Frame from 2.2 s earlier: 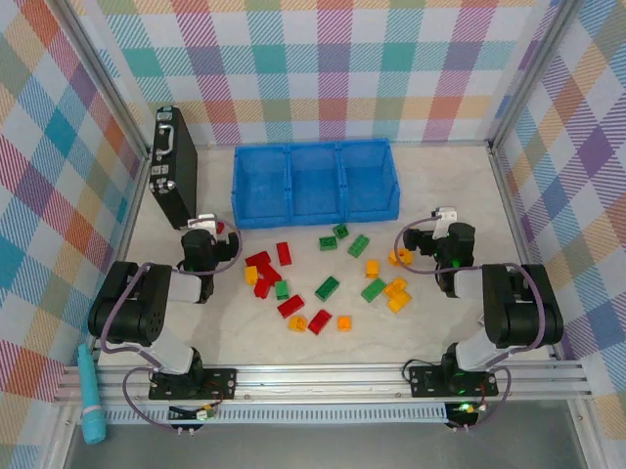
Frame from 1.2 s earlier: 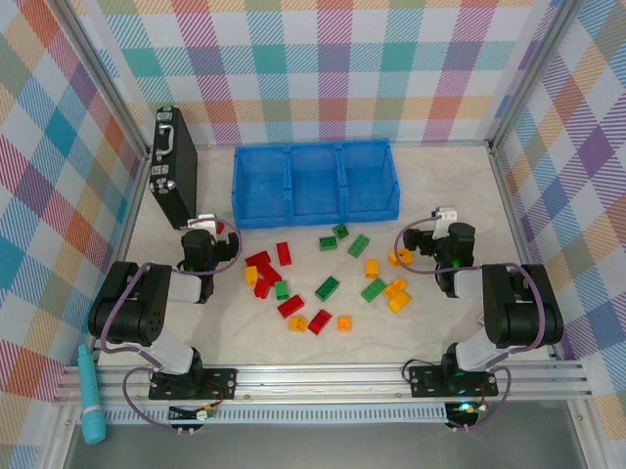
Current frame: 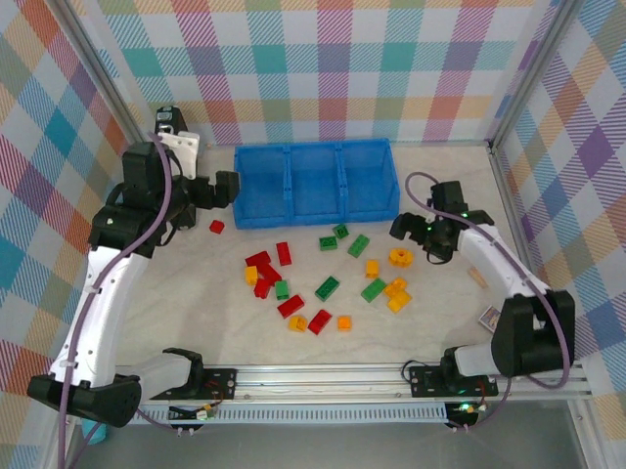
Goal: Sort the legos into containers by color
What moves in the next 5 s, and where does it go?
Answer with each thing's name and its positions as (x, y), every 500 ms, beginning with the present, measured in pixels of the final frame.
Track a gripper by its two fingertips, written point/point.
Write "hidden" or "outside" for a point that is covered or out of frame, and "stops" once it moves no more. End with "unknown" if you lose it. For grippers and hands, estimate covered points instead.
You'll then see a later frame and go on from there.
rounded orange lego: (400, 257) (400, 257) (403, 258) hidden hidden hidden (367, 187) (368, 187) hidden hidden hidden
robot's left gripper: (191, 170)/(231, 176) (206, 176)/(244, 183) (204, 176)/(242, 184) (203, 181)/(241, 188) (201, 181)/(240, 189) (204, 181)/(242, 189) stops
robot's right gripper: (396, 234)/(427, 248) (390, 252)/(422, 261) (395, 256)/(413, 260) (390, 207)/(411, 207) (365, 180)/(383, 172) (358, 187)/(382, 175) (350, 193)/(378, 189) (349, 234)/(373, 239) (353, 248)/(370, 252) (358, 248)/(368, 249) (322, 174)/(332, 171)

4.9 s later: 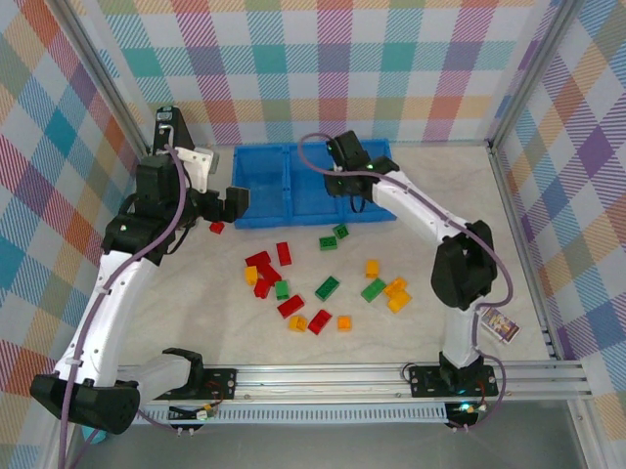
small orange lego brick: (372, 268) (372, 268) (372, 268) (372, 268) (371, 268) (369, 271) hidden hidden hidden (360, 205) (360, 205)
robot's right gripper: (332, 184)/(342, 182) (309, 190)/(317, 185) (306, 192)/(319, 181) (338, 207)/(362, 198) (359, 264)/(385, 263) (362, 268)/(372, 269) (363, 205)/(374, 205) (358, 173)/(371, 171) (366, 184)/(387, 183) (393, 263)/(416, 274) (391, 277)/(408, 294)

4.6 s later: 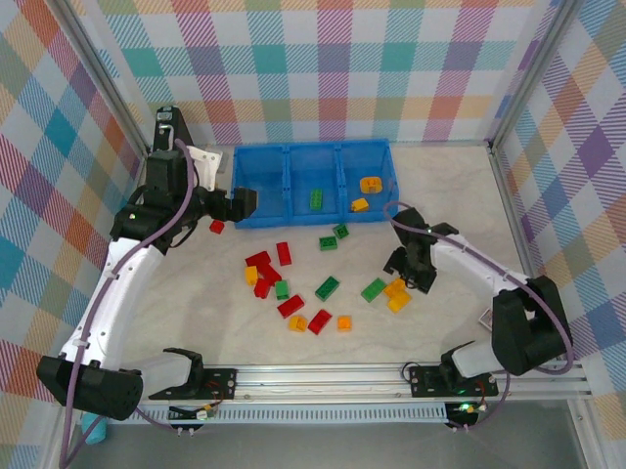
long orange lego brick: (395, 287) (394, 283) (392, 279) (391, 276) hidden hidden (363, 175) stops
robot's right gripper: (394, 272)/(416, 285) (390, 276)/(407, 293) (389, 276)/(404, 287) (386, 252)/(395, 257) (371, 156)/(381, 157) (359, 149)/(368, 147) (353, 150)/(370, 146) (394, 181)/(420, 185) (406, 270)/(428, 284) (398, 295)/(414, 312) (394, 297)/(408, 313)

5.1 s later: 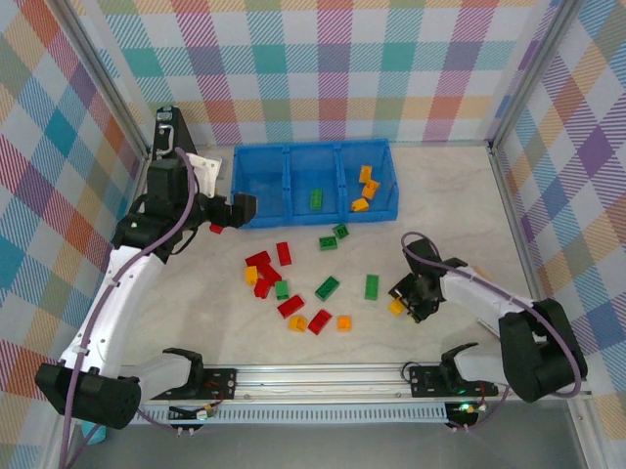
yellow-orange sloped lego: (400, 305) (399, 292) hidden hidden (377, 206) (377, 206) (377, 206) (377, 206) (377, 206) (377, 206) hidden
robot's right gripper: (394, 300)/(408, 314) (394, 290)/(404, 295) (374, 187)/(385, 187) (362, 176)/(377, 174) (371, 186)/(390, 185) (375, 268)/(396, 272) (363, 285)/(384, 289) (370, 289)/(380, 291) (337, 205)/(347, 204) (306, 163)/(316, 161) (306, 182)/(316, 178)

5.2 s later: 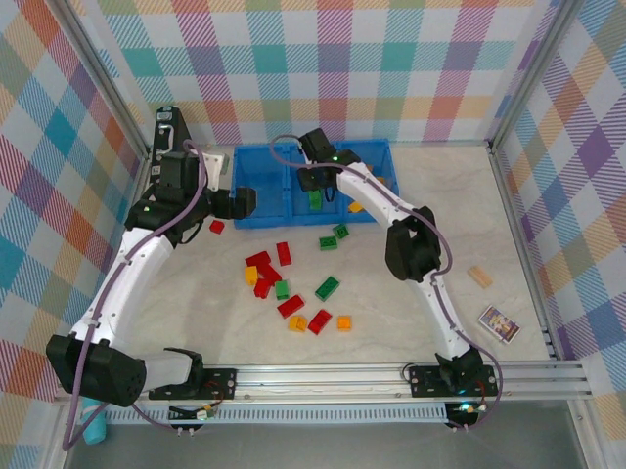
long green lego brick: hidden (305, 192) (305, 192) (305, 192) (305, 192) (305, 192) (305, 192) (305, 192) (304, 197) (302, 208) (302, 208)
long green lego brick: (327, 288) (327, 288) (327, 288) (327, 288) (327, 288) (330, 291) (331, 289) hidden hidden hidden (308, 183)
robot's left gripper: (214, 191)/(250, 196) (213, 191)/(249, 196) (213, 193)/(249, 197) (215, 193)/(250, 198) (213, 191)/(249, 197) (213, 189)/(247, 195) (214, 205)/(245, 207) (211, 236)/(242, 226) (197, 245)/(225, 222) (194, 244)/(213, 217) (201, 247)/(214, 222)
robot's right gripper: (306, 181)/(319, 176) (321, 191)/(342, 184) (346, 269)/(378, 277) (325, 277)/(353, 293) (311, 281)/(336, 293) (322, 289)/(336, 294) (324, 267)/(335, 267) (322, 167)/(332, 163) (300, 173)/(313, 162) (293, 171)/(312, 155) (314, 149)/(337, 133)

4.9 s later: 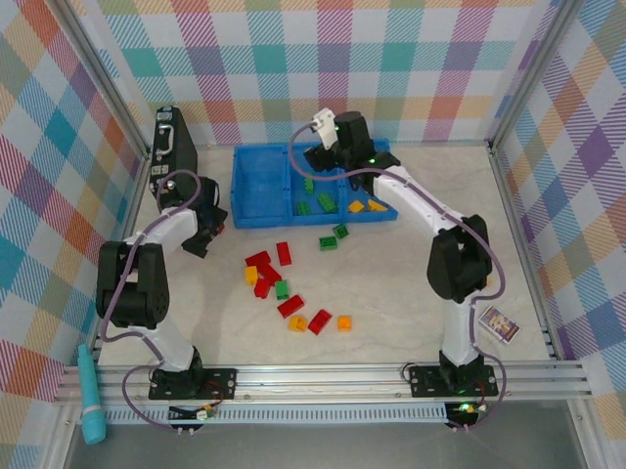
small red lego brick: (216, 227) hidden hidden (218, 219) (218, 219) (218, 220) (218, 232) (218, 242) hidden hidden (264, 178)
black case with handle: (174, 167) (174, 165) (174, 159) (174, 152) (175, 147) stops
robot's left gripper: (200, 247)/(214, 221) (204, 249)/(214, 225) (205, 243)/(215, 219) (208, 229)/(216, 206) (213, 226)/(221, 204) (213, 226)/(220, 209) (214, 227)/(219, 217) (210, 246)/(214, 239) (207, 204)/(212, 196) (247, 169)/(254, 163) (255, 176)/(267, 168)
robot's right gripper: (311, 151)/(333, 135) (324, 149)/(348, 133) (324, 155)/(346, 140) (324, 156)/(346, 141) (329, 158)/(350, 144) (331, 162)/(351, 148) (333, 162)/(353, 149) (334, 161)/(354, 148) (341, 149)/(365, 137) (355, 173)/(381, 166) (368, 200)/(394, 195)

